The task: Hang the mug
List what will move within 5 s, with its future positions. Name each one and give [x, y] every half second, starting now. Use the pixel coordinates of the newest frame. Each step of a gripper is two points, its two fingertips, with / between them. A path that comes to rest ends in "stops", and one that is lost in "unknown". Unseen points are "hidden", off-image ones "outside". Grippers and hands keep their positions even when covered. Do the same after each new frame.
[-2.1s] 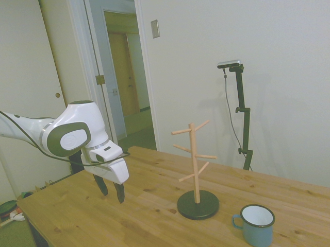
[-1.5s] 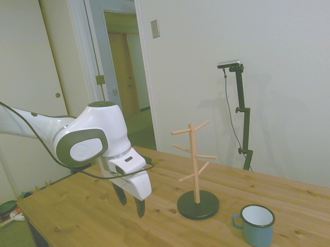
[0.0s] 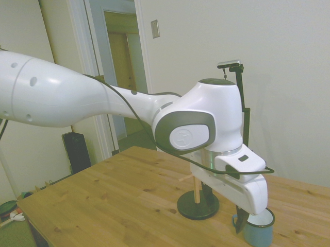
blue enamel mug: [256, 225] [256, 225] [256, 225] [256, 225] [256, 225] [256, 225] [256, 225] [254, 222] [254, 221] [254, 220] [254, 217]
gripper: [238, 230]/[214, 210] [268, 226]/[240, 206] [289, 223]/[258, 205] [296, 223]/[264, 208] [303, 234]/[269, 218] [297, 232]/[265, 218] [290, 231]/[260, 218] [285, 231]/[256, 219] [289, 231]/[259, 220] [281, 224]/[266, 220] [274, 226]/[270, 225]

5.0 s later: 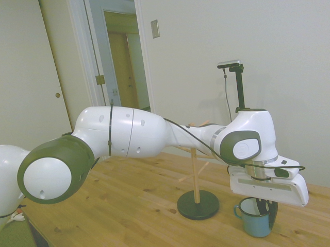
blue enamel mug: [254, 217] [253, 222] [223, 221] [187, 216] [173, 201] [172, 191] [175, 190] [177, 189] [184, 186] [192, 182] [196, 181]
gripper: [274, 226]/[270, 225] [271, 229]/[271, 229] [242, 229]/[242, 229] [201, 225]/[201, 225] [187, 206]/[187, 206] [189, 194]/[189, 194] [193, 192]/[193, 192] [194, 193]/[194, 193] [197, 191]/[197, 191] [207, 186]/[207, 186] [212, 184]/[212, 184]

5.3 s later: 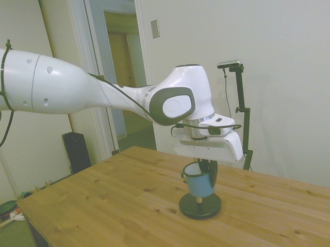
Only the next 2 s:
blue enamel mug: [199, 180] [200, 178] [201, 176] [195, 180] [184, 187]
gripper: [213, 184]/[213, 184] [214, 183]/[214, 183] [216, 179]/[216, 179] [215, 181]/[215, 181] [209, 183]/[198, 180]

